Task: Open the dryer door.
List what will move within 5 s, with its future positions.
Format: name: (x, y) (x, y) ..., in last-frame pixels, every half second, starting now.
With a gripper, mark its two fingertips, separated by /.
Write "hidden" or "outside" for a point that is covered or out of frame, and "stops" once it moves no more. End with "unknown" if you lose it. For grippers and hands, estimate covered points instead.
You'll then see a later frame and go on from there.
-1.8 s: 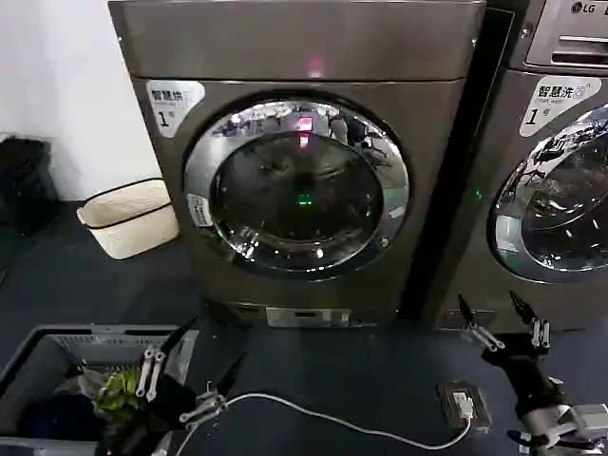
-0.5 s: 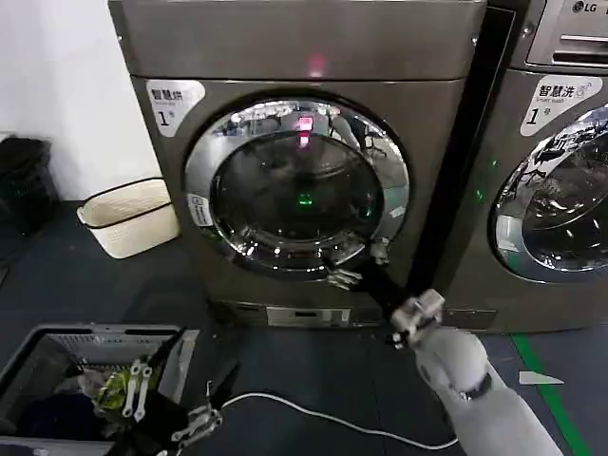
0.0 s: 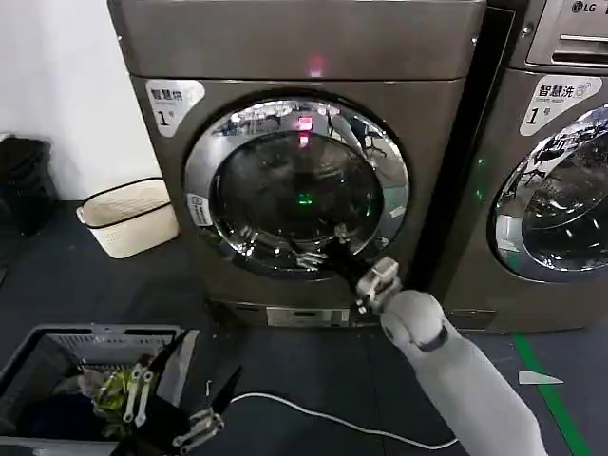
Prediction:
round chrome-rimmed dryer door: (296, 188) (296, 188) (296, 188) (296, 188) (296, 188) (296, 188) (296, 188) (294, 193) (291, 207) (298, 233) (317, 257)
left gripper: (188, 330)/(241, 367) (185, 329)/(239, 365) (186, 328)/(241, 364) (186, 328)/(241, 363) (185, 328)/(240, 363) (182, 329)/(239, 363) (180, 329)/(238, 363) (164, 324)/(220, 360) (108, 307)/(165, 344) (63, 276)/(123, 307) (112, 247)/(161, 277)
right gripper: (287, 241)/(319, 219) (263, 229)/(299, 205) (240, 223)/(277, 200) (221, 218)/(257, 197) (209, 218)/(243, 198) (200, 223)/(230, 201) (192, 227)/(217, 203) (189, 249)/(212, 219) (196, 289)/(215, 249) (232, 347)/(233, 288) (301, 375)/(293, 311)

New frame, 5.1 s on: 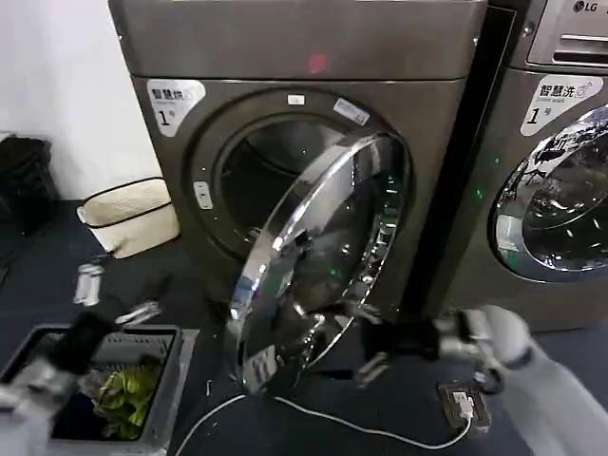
round chrome-rimmed dryer door: (319, 259) (334, 272) (371, 289) (447, 277) (510, 265) (518, 256) (520, 252) stops
left gripper: (123, 244)/(171, 276) (255, 250)/(293, 302) (318, 267)/(353, 323) (417, 275)/(448, 331) (494, 281)/(521, 336) (482, 277)/(507, 323) (501, 278)/(519, 336) (471, 289)/(480, 353) (338, 308)/(339, 347) (205, 328)/(199, 341) (139, 342)/(131, 345)
right gripper: (312, 372)/(306, 313) (442, 366)/(467, 312) outside outside outside outside outside outside outside outside outside

